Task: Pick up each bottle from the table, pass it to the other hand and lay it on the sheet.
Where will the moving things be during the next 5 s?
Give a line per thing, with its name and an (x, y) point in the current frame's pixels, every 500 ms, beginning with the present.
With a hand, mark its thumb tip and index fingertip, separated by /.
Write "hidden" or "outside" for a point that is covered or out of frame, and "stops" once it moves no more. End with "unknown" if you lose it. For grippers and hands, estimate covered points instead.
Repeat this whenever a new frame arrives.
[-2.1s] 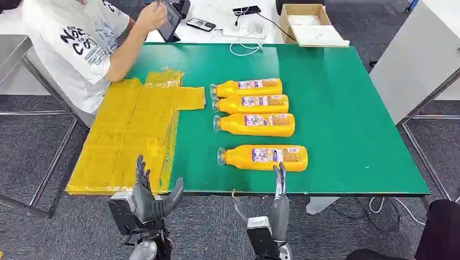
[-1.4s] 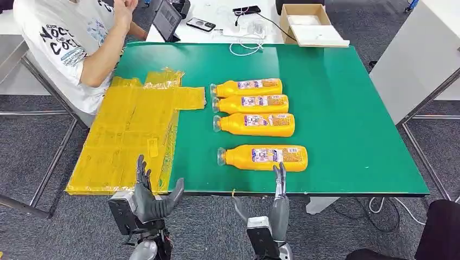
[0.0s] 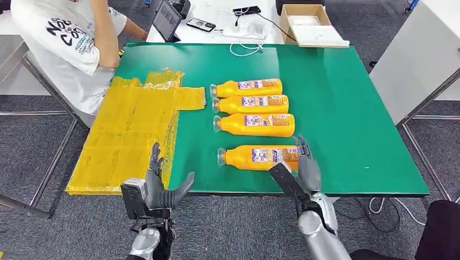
orange bottle: (264, 157) (259, 156) (245, 153) (244, 155) (244, 155) (244, 155) (244, 154) (243, 152) (240, 146) (240, 120) (278, 97)
left robot hand: (192, 172)/(157, 143) (193, 173)/(157, 143) (195, 174)/(160, 144) (196, 175)/(162, 145) (197, 176)/(164, 146) (199, 178)/(167, 148) (199, 178)/(168, 149) (200, 178)/(169, 149) (199, 178)/(168, 149) (197, 177)/(165, 149) (196, 172)/(166, 144)
right robot hand: (273, 169)/(295, 137) (272, 167)/(290, 136) (259, 164)/(267, 131) (258, 165)/(263, 130) (259, 167)/(261, 130) (263, 170)/(265, 132) (264, 170)/(267, 135) (263, 169)/(268, 139) (261, 165)/(268, 136) (259, 146)/(274, 118) (283, 135)/(315, 108)
human hand on the left: outside (103, 16)/(109, 16) outside outside outside outside outside outside outside (137, 52)/(144, 52) (210, 95)/(217, 103)

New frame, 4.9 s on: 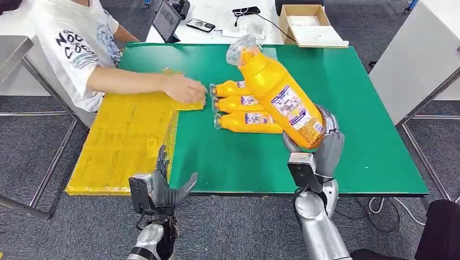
orange bottle: (280, 96) (259, 114) (226, 143) (205, 159) (183, 169) (183, 170) (182, 170) (181, 171) (174, 161) (160, 146) (134, 125)
orange bottle: (255, 121) (260, 138) (268, 162) stops
left robot hand: (195, 173)/(163, 145) (200, 168)/(175, 136) (204, 167)/(182, 131) (207, 170)/(184, 136) (206, 173)/(187, 137) (205, 173)/(189, 142) (204, 173)/(191, 148) (203, 173)/(193, 153) (197, 164)/(184, 145) (184, 148)/(163, 132) (149, 130)/(125, 112)
right robot hand: (285, 134)/(316, 106) (268, 149)/(296, 121) (242, 174)/(261, 143) (228, 187)/(239, 154) (214, 195)/(215, 161) (212, 197)/(212, 161) (210, 198)/(209, 162) (208, 200)/(206, 162) (202, 193)/(205, 161) (204, 184)/(211, 155) (238, 172)/(250, 131)
human hand on the left: (200, 86)/(207, 91) (233, 130)/(240, 143) (226, 128)/(233, 139) (179, 70)/(185, 79) (103, 27)/(109, 29) (107, 33)/(114, 35) (111, 39)/(119, 41) (116, 45)/(124, 47) stops

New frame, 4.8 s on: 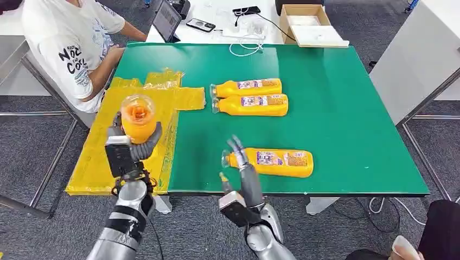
orange bottle: (139, 123) (127, 129) (129, 146) (132, 145) (140, 144) (142, 147) (142, 148) (142, 148) (140, 148) (140, 86) (139, 68)
orange bottle: (252, 104) (252, 104) (252, 104) (252, 104) (252, 106) (252, 106) (259, 121) (262, 125) (262, 120) stops
left robot hand: (159, 124)/(121, 113) (134, 139)/(131, 111) (139, 153)/(137, 130) (143, 151)/(141, 128) (162, 152)/(151, 123) (167, 140)/(160, 120) (152, 124)/(125, 108) (146, 120)/(100, 99) (159, 137)/(115, 108) (163, 141)/(122, 111) (165, 141)/(124, 111)
right robot hand: (221, 175)/(230, 141) (264, 167)/(280, 116) (238, 160)/(279, 113) (223, 155)/(268, 116) (222, 154)/(265, 118) (223, 153)/(264, 119) (226, 158)/(260, 121) (243, 159)/(266, 120) (264, 160)/(281, 125) (266, 171)/(275, 134) (264, 173)/(272, 136)
human hand on the left: (116, 46)/(124, 49) (116, 46)/(123, 49) (116, 46)/(123, 49) (116, 48)/(121, 54) (123, 43)/(128, 52) (207, 81)/(209, 92) (235, 108)/(238, 120) (239, 114)/(244, 126) (140, 135)/(137, 151) (129, 78)/(129, 90) (135, 60)/(132, 73)
human hand on the right: (419, 253)/(397, 247) (390, 243)/(372, 238) (381, 243)/(364, 239) (395, 244)/(370, 240) (410, 246)/(384, 239) (428, 238)/(405, 232) outside outside outside outside (447, 256)/(436, 256)

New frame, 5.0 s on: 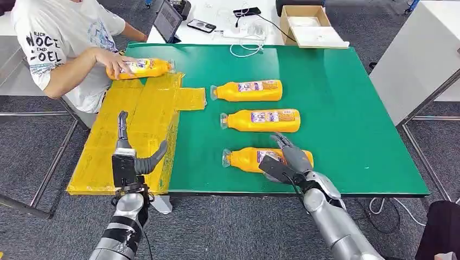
orange bottle: (268, 161) (268, 161) (268, 161) (269, 161) (268, 158) (266, 156) (264, 155) (259, 156) (252, 154) (291, 97) (291, 102)
orange bottle: (262, 120) (262, 120) (262, 120) (262, 120) (261, 120) (260, 120) (259, 120) (259, 120) (259, 120) (262, 121) (266, 144)
left robot hand: (165, 141)/(124, 111) (165, 141)/(124, 111) (165, 141)/(125, 111) (172, 144)/(134, 112) (177, 144)/(142, 114) (179, 145)/(144, 114) (181, 146)/(147, 115) (182, 148)/(149, 117) (183, 149)/(150, 119) (185, 150)/(152, 124) (193, 152)/(169, 122)
right robot hand: (264, 173)/(272, 136) (264, 173)/(272, 136) (264, 173)/(272, 136) (286, 178)/(290, 143) (289, 180)/(294, 144) (286, 178)/(292, 144) (284, 177)/(290, 146) (279, 177)/(286, 150) (273, 177)/(279, 149) (293, 138)/(323, 109) (293, 141)/(324, 113)
human hand on the left: (135, 60)/(132, 73) (135, 63)/(131, 76) (135, 63)/(131, 77) (137, 64)/(132, 78) (137, 64)/(131, 78) (135, 64)/(129, 77) (130, 59)/(131, 70) (144, 60)/(155, 70) (203, 93)/(209, 105) (235, 117)/(234, 128) (234, 131)/(233, 146)
human hand on the right: (447, 256)/(436, 256) outside (446, 255)/(435, 254) (446, 254)/(435, 254) outside outside (439, 252)/(427, 252) (438, 253)/(426, 253) outside outside outside

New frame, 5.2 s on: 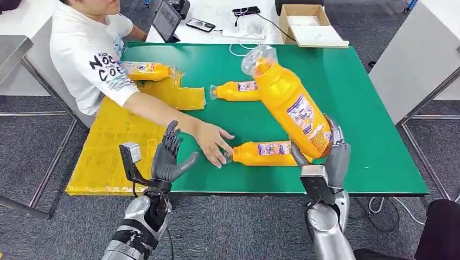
orange bottle: (290, 104) (234, 135) (221, 137) (213, 131) (185, 144) (186, 154) (187, 160) (187, 156) (187, 152) (165, 129) (154, 124)
left robot hand: (196, 153)/(175, 121) (198, 155)/(180, 117) (201, 159)/(183, 121) (206, 162)/(188, 126) (204, 160)/(193, 121) (201, 158)/(189, 123) (199, 156)/(187, 125) (200, 151)/(189, 126) (201, 147)/(190, 127) (183, 124)/(164, 105) (175, 119)/(137, 112)
right robot hand: (293, 142)/(325, 115) (251, 167)/(270, 134) (238, 171)/(254, 137) (229, 164)/(247, 134) (213, 178)/(220, 141) (211, 185)/(219, 152) (208, 191)/(218, 159) (204, 192)/(217, 155) (199, 192)/(217, 152) (213, 164)/(221, 139) (218, 162)/(224, 134)
human hand on the left: (234, 137)/(233, 153) (111, 39)/(119, 52) (114, 33)/(119, 42) (99, 22)/(107, 24) (84, 9)/(91, 1) (80, 8)/(85, 1) (78, 7)/(82, 0) (84, 6)/(88, 0) (89, 4)/(93, 0) (79, 3)/(86, 0) (79, 3)/(86, 0)
human hand on the right: outside outside outside outside outside outside outside outside outside (433, 251)/(411, 243) (397, 242)/(379, 236)

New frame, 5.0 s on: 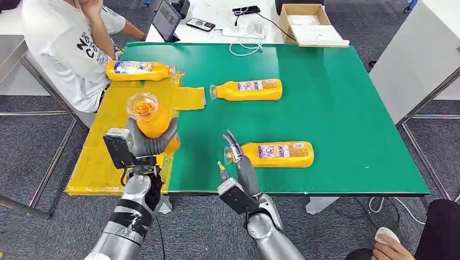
orange bottle: (154, 124) (130, 129) (118, 145) (123, 150) (126, 148) (130, 145) (133, 132) (136, 112) (140, 92) (140, 88) (140, 88)
left robot hand: (175, 119)/(137, 112) (147, 141)/(150, 111) (140, 154)/(139, 126) (145, 155)/(142, 131) (153, 145)/(147, 125) (160, 135)/(151, 118) (164, 133)/(149, 114) (166, 135)/(142, 112) (168, 137)/(134, 110) (170, 139)/(135, 110) (174, 142)/(140, 113)
right robot hand: (218, 162)/(224, 134) (248, 154)/(278, 110) (232, 146)/(280, 109) (224, 147)/(272, 110) (224, 149)/(269, 113) (224, 151)/(267, 115) (232, 155)/(267, 119) (246, 160)/(269, 123) (260, 164)/(271, 128) (263, 166)/(268, 129) (272, 168)/(272, 132)
human hand on the left: (79, 3)/(86, 0) (80, 3)/(88, 0) (81, 4)/(88, 0) (85, 18)/(89, 12) (94, 65)/(95, 67) (103, 111)/(100, 121) (107, 116)/(105, 124) (107, 93)/(109, 91) (108, 69)/(113, 59) (114, 65)/(119, 56) (115, 61)/(118, 52)
human hand on the right: (397, 242)/(379, 236) (386, 241)/(369, 236) (376, 244)/(358, 239) (385, 243)/(361, 239) (402, 241)/(377, 235) (419, 239)/(394, 232) outside outside outside (440, 256)/(431, 255) outside

